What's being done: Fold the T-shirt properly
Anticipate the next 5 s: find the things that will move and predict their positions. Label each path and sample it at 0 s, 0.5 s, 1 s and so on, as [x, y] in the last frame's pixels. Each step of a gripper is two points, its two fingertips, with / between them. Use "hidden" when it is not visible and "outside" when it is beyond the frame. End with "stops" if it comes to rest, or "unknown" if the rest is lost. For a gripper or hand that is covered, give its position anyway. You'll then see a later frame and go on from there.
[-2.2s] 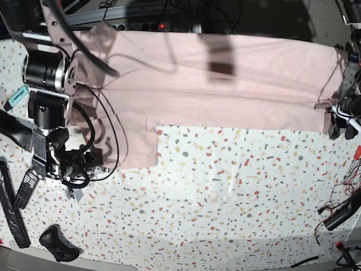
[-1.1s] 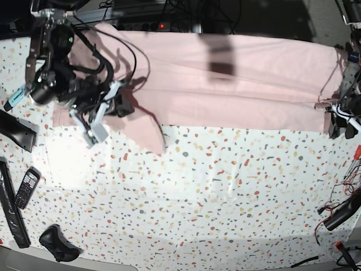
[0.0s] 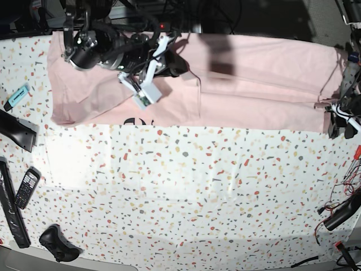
robot's left gripper: [344, 144]/[331, 143] [344, 144]/[331, 143] [344, 144]/[331, 143] [344, 140]/[330, 139] [344, 140]/[330, 139] [343, 140]/[330, 139] [350, 136]/[337, 137] [352, 110]/[343, 114] [338, 109]/[330, 112] [331, 106]/[325, 109] [329, 109]/[328, 109]
robot's right gripper: [182, 80]/[182, 80] [192, 76]/[183, 86] [163, 123]/[153, 131] [133, 121]/[124, 128] [102, 98]/[92, 104] [105, 76]/[95, 82] [125, 79]/[115, 85] [126, 83]/[116, 90] stops

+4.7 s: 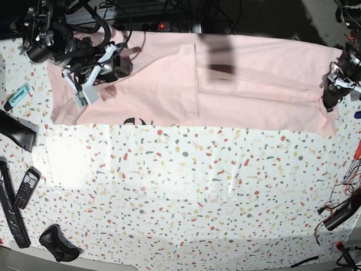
pink T-shirt with black lettering: [194, 81] [198, 81] [198, 81] [195, 81] [187, 81] [183, 80] stops
robot's left gripper: [329, 107]/[324, 109] [341, 114]/[340, 114] [344, 125]/[343, 125] [290, 121]/[289, 121] [245, 112]/[242, 111] [260, 128]/[245, 119] [290, 108]/[276, 100] [266, 100]/[265, 99] [296, 115]/[280, 106] [282, 99]/[275, 94] [259, 100]/[258, 100]
robot's right gripper: [126, 83]/[116, 90] [127, 86]/[117, 93] [127, 92]/[117, 99] stops

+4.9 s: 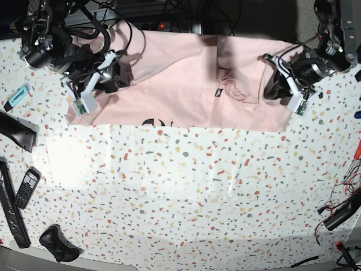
pink T-shirt with black lettering: [183, 80] [180, 80] [177, 79] [174, 79] [175, 79] [178, 80] [178, 80] [179, 80] [179, 80] [178, 78] [184, 77]
robot's left gripper: [264, 103]/[263, 103] [265, 85]/[264, 84] [230, 67]/[229, 67] [207, 41]/[204, 36] [242, 100]/[231, 89] [273, 108]/[261, 99] [279, 121]/[267, 113] [283, 130]/[271, 121] [287, 130]/[274, 121] stops
robot's right gripper: [127, 93]/[117, 99] [126, 93]/[116, 100] [127, 95]/[117, 102] [127, 95]/[117, 101] [127, 95]/[117, 101] [127, 95]/[117, 101] [108, 109]/[95, 116] [67, 99]/[56, 101] [71, 87]/[62, 88] [107, 83]/[100, 86] [81, 101]/[79, 101]

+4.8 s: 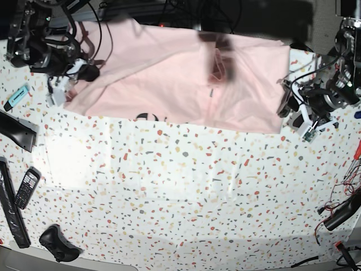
pink T-shirt with black lettering: [178, 76] [194, 79] [210, 82] [224, 85] [224, 84] [224, 84] [224, 84] [227, 84] [229, 84] [230, 84] [226, 88]
robot's left gripper: [289, 130]/[277, 120] [288, 119]/[276, 110] [288, 112]/[276, 103] [288, 112]/[276, 103] [311, 120]/[298, 113] [297, 134]/[286, 126] [217, 91]/[217, 90] [255, 84]/[255, 83] [288, 94]/[288, 94] [271, 69]/[270, 69] [256, 67]/[256, 66]
robot's right gripper: [90, 89]/[88, 89] [110, 110]/[109, 111] [232, 125]/[231, 127] [282, 106]/[275, 113] [301, 106]/[293, 118] [208, 158]/[201, 162] [191, 159]/[189, 160] [191, 159]/[189, 160] [191, 161]/[191, 161] [190, 136]/[190, 136] [189, 137]/[189, 137]

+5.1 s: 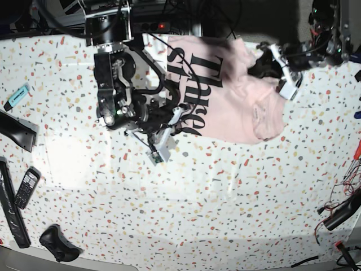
pink T-shirt with black lettering: [225, 90] [234, 98] [243, 107] [252, 116] [252, 116] [233, 118] [220, 120] stops
robot's left gripper: [253, 77]/[253, 76] [261, 135]/[260, 135] [277, 158]/[277, 158] [311, 134]/[311, 134] [297, 113]/[296, 113] [262, 119]/[262, 119] [263, 127]/[263, 127] [302, 101]/[301, 101] [304, 35]/[303, 35] outside outside
robot's right gripper: [189, 137]/[188, 137] [178, 136]/[178, 136] [208, 113]/[208, 113] [218, 109]/[218, 109] [203, 118]/[202, 118] [185, 113]/[184, 113] [152, 127]/[152, 127] [99, 94]/[99, 94] [94, 19]/[93, 19] [103, 1]/[103, 1] outside

